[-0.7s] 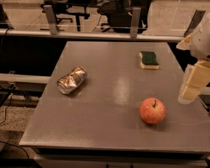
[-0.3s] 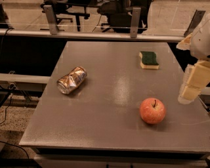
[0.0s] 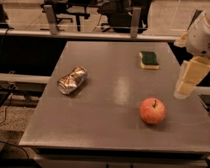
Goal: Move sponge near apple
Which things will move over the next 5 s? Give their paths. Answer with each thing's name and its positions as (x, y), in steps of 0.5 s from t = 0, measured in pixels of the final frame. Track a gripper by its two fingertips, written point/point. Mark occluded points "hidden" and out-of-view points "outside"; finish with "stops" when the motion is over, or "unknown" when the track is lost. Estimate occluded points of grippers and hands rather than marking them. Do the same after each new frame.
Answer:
green and yellow sponge: (149, 60) (149, 60) (149, 60) (149, 60) (149, 60) (149, 60) (149, 60) (149, 60) (153, 58) (158, 56) (163, 59)
robot gripper: (178, 96)/(175, 44) (165, 84)/(170, 39) (158, 73)/(173, 38) (153, 68)/(167, 42) (149, 67)/(162, 45) (146, 67)/(158, 48) (142, 68)/(153, 51) (145, 68)/(152, 54) (150, 66)/(156, 53) (158, 64)/(164, 51) (167, 68)/(171, 54)

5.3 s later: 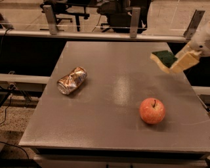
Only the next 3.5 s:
green and yellow sponge: (165, 61) (169, 71) (173, 81) (173, 90) (173, 97) (172, 103) (173, 110) (173, 111)
robot gripper: (172, 71)/(175, 57) (178, 83)/(178, 65) (184, 94)/(181, 74) (186, 103)/(181, 82) (186, 110)/(181, 89) (185, 117)/(180, 94) (185, 125)/(179, 101) (193, 133)/(180, 90)

